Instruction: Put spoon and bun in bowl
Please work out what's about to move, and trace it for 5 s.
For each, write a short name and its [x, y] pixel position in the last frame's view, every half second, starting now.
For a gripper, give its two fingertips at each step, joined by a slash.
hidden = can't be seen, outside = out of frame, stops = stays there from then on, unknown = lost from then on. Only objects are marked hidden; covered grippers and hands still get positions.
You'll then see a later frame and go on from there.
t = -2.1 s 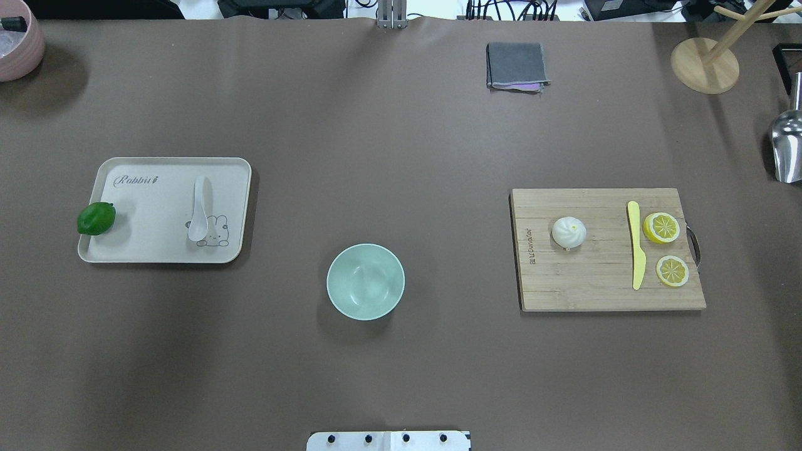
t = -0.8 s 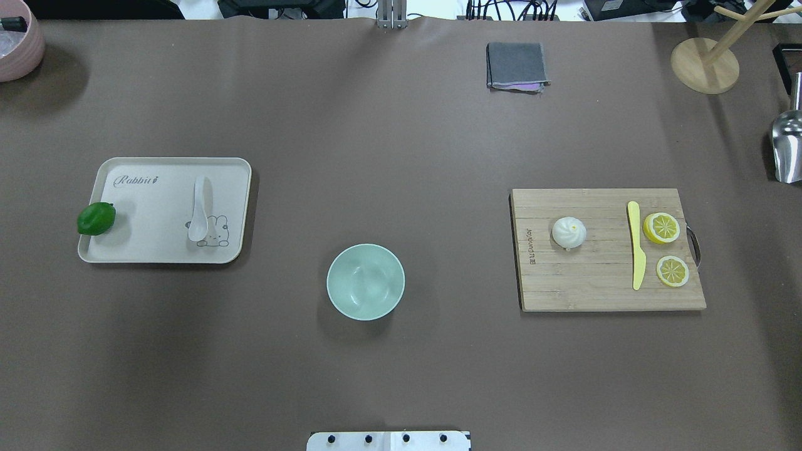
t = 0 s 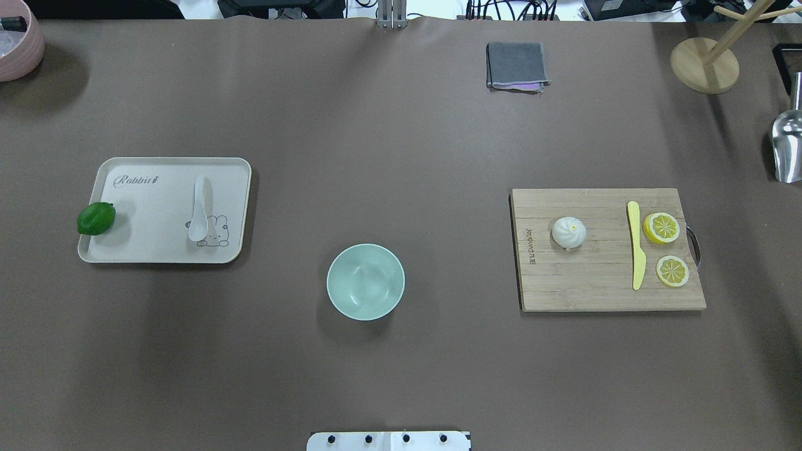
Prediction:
robot's left gripper: outside [50, 156]/[97, 155] [125, 170]/[170, 168] [169, 183]/[200, 182] [183, 192]/[207, 191] [187, 196]/[207, 195] [196, 193]/[201, 193] [213, 183]/[213, 183] [207, 191]/[216, 191] [182, 198]/[222, 201] [188, 202]/[223, 205]
robot's right gripper: outside [734, 171]/[786, 175] [626, 178]/[676, 185] [606, 184]/[655, 191] [605, 185]/[655, 192] stops

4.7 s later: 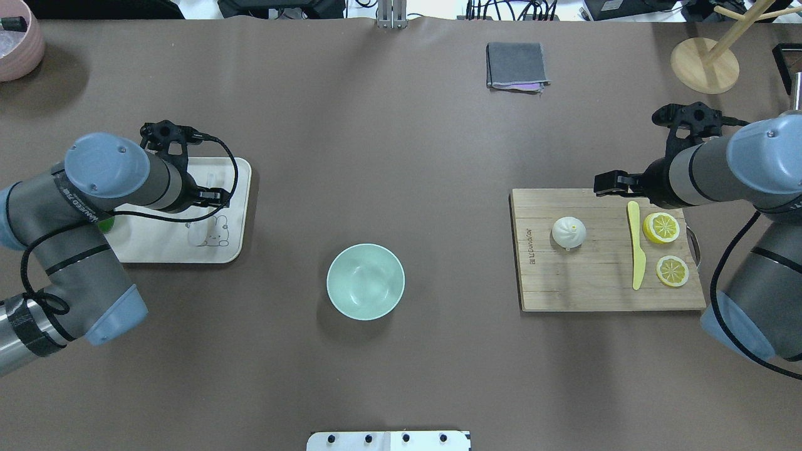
white ceramic spoon: [203, 217] [208, 216] [212, 214] [213, 214] [212, 216] [214, 211] [222, 207] [272, 224] [336, 259] [350, 270] [363, 270]
robot's left gripper: [184, 200]/[222, 203] [191, 203]/[223, 206] [192, 204]/[221, 207] [204, 214]/[229, 216] [203, 218]/[227, 220] [204, 219]/[219, 220] [215, 212]/[229, 213] [273, 223]/[288, 221] [335, 267]/[351, 264] [347, 275]/[362, 272] [337, 279]/[372, 273]

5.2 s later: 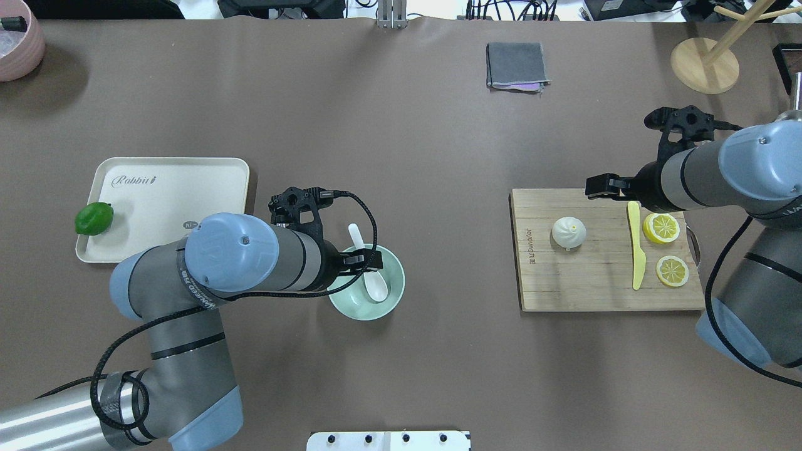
white steamed bun: [569, 232] [569, 232] [567, 231] [560, 229] [553, 227] [529, 223] [436, 243] hidden hidden hidden [356, 291]
robot's left gripper: [325, 271]/[372, 264] [260, 224]/[308, 225] [206, 193]/[254, 198] [202, 191]/[250, 197] [204, 190]/[252, 196] [206, 190]/[254, 196] [207, 192]/[256, 197] [210, 196]/[258, 201] [214, 195]/[261, 201] [190, 178]/[238, 184] [60, 118]/[115, 136]
robot's right gripper: [593, 192]/[643, 199] [577, 209]/[626, 213] [560, 226]/[603, 228] [564, 228]/[593, 229] [564, 228]/[572, 229] [524, 217]/[532, 218] [435, 234]/[441, 235] [371, 268]/[376, 268] [341, 267]/[374, 270] [369, 210]/[423, 217] [541, 130]/[592, 126]

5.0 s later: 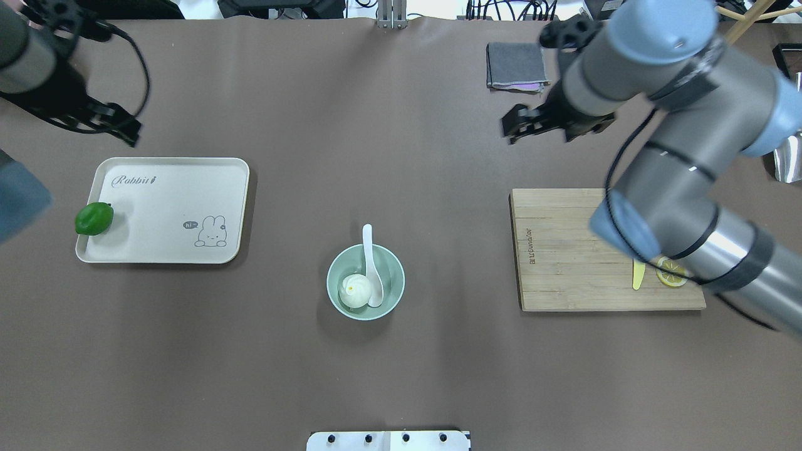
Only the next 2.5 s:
robot's left gripper: [76, 123]/[130, 141] outside outside outside outside outside
robot's right gripper: [523, 136]/[574, 132] [765, 120]/outside outside outside outside outside

